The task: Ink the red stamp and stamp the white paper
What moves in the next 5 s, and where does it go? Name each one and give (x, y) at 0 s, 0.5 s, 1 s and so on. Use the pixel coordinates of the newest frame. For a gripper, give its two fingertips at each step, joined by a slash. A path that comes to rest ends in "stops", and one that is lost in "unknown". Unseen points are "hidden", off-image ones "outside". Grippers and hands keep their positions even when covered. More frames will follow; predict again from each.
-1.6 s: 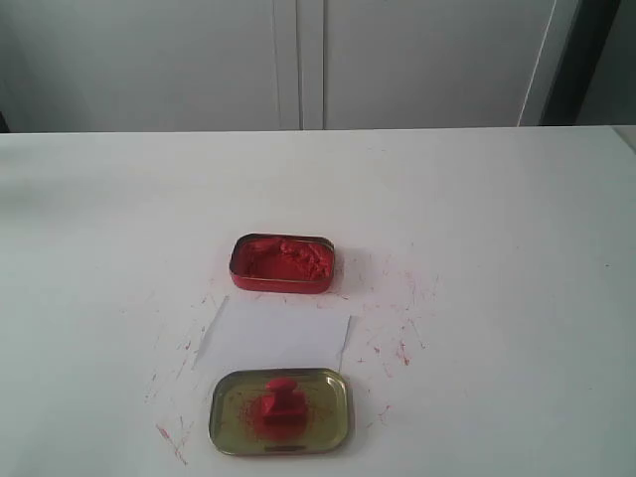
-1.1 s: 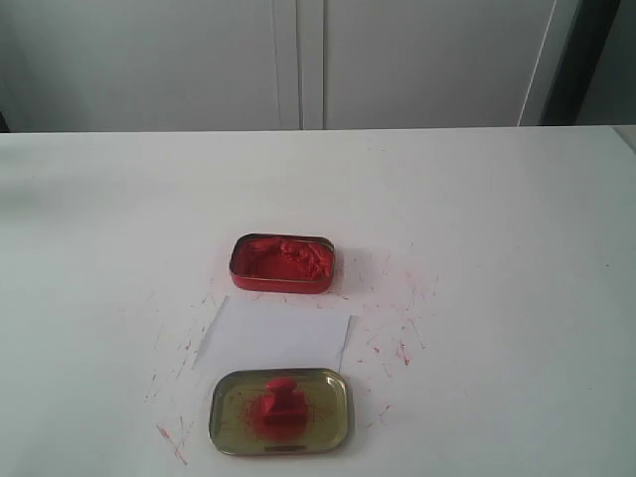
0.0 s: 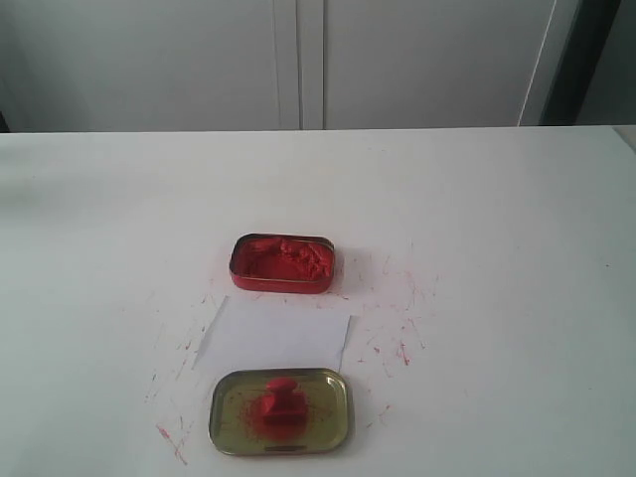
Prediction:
robot's right gripper: outside outside outside outside (598, 233)/(598, 233) (506, 271)/(506, 271) (424, 298)/(424, 297) (362, 313)/(362, 313) (299, 343)/(299, 343) (271, 380)/(271, 380) (283, 397)/(282, 363)

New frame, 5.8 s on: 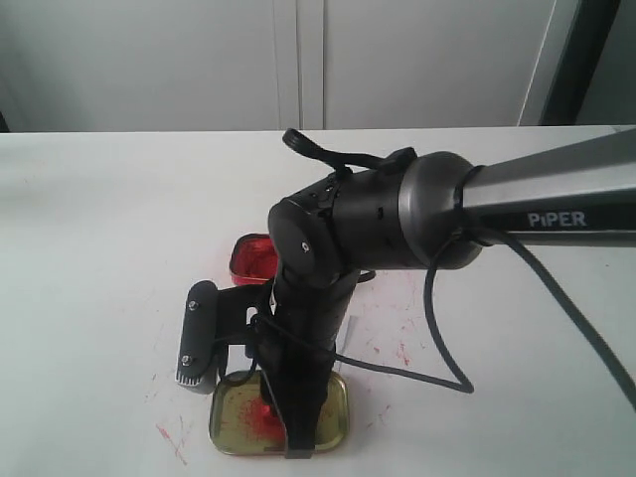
red stamp: (282, 402) (282, 402) (282, 403) (279, 397) (269, 367) (268, 343) (278, 272) (284, 227) (285, 227) (286, 244) (285, 254)
robot's right gripper: (282, 417)/(281, 379) (277, 417)/(278, 379) (279, 417)/(280, 392) (279, 411)/(280, 398) (267, 376)/(268, 363) (258, 352)/(261, 340) (273, 275)/(276, 264) (280, 229)/(284, 220) (277, 226)/(281, 218) (282, 241)/(286, 234) (284, 250)/(289, 244)

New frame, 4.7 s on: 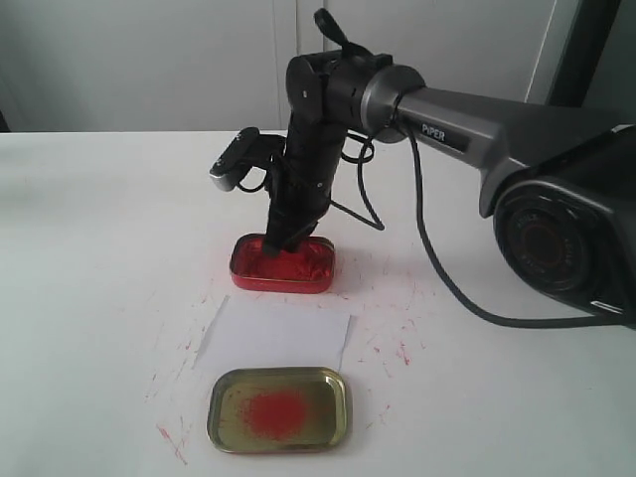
red stamp: (286, 251) (285, 255) (283, 259) (281, 261) (280, 261) (279, 261) (278, 259) (277, 256) (280, 254) (280, 262) (280, 263)
robot's right gripper: (286, 249)/(290, 242) (283, 252)/(288, 246) (278, 262)/(284, 256) (283, 274)/(288, 269) (281, 274)/(286, 268) (279, 268)/(284, 262) (278, 261)/(283, 254) (276, 254)/(282, 248) (277, 247)/(283, 243) (274, 260)/(280, 255) (273, 257)/(280, 253)

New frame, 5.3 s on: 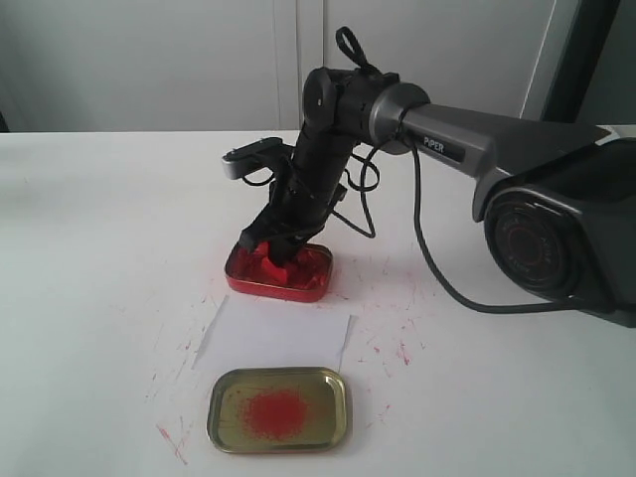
red stamp: (279, 264) (277, 257) (271, 239) (266, 212) (235, 225) (228, 248) (260, 281) (278, 296) (270, 321) (266, 328) (267, 328)
robot's right gripper: (273, 262)/(280, 259) (272, 253)/(278, 250) (268, 237)/(275, 234) (254, 210)/(262, 207) (214, 229)/(222, 223) (220, 244)/(228, 238) (254, 280)/(261, 272) (276, 293)/(281, 284) (262, 320)/(267, 311) (261, 328)/(266, 319) (258, 327)/(264, 319)

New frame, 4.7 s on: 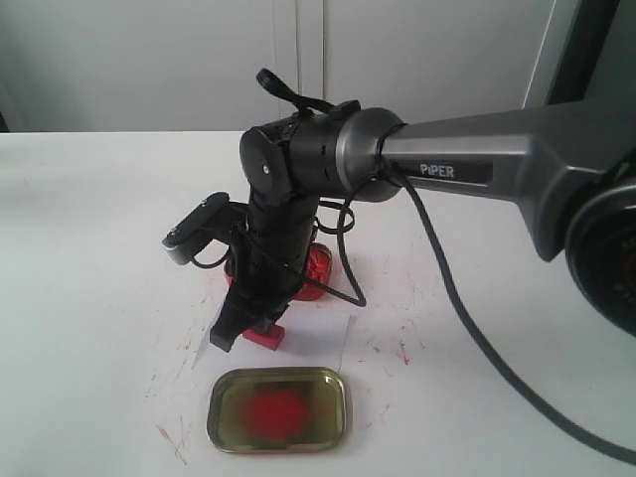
red stamp: (264, 331) (266, 329) (263, 331) (262, 331) (272, 333) (274, 329) (272, 323) (268, 304) (282, 284) (299, 264) (356, 253)
robot's right gripper: (256, 330)/(262, 322) (257, 326)/(264, 319) (257, 337)/(264, 330) (261, 346)/(267, 339) (261, 333)/(268, 326) (266, 326)/(272, 319) (263, 321)/(270, 314) (260, 303)/(267, 296) (261, 288)/(269, 281) (294, 260)/(303, 256) (350, 244)/(359, 242)

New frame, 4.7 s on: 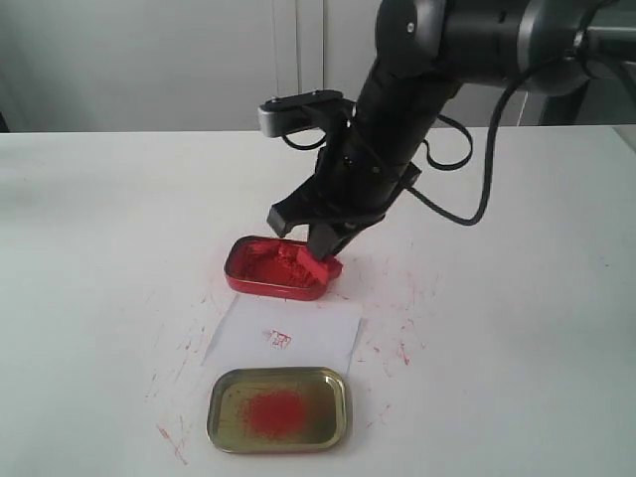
red stamp: (321, 259) (374, 250) (402, 276) (411, 336) (416, 371) (419, 374) (424, 376) (429, 376) stops
robot's right gripper: (317, 255)/(326, 251) (367, 245)/(375, 244) (397, 272)/(404, 272) (403, 332)/(410, 333) (406, 364)/(413, 365) (400, 369)/(412, 372) (407, 361)/(430, 367) (425, 342)/(448, 348) (437, 351)/(437, 351) (500, 341)/(500, 341) (583, 331)/(583, 331)

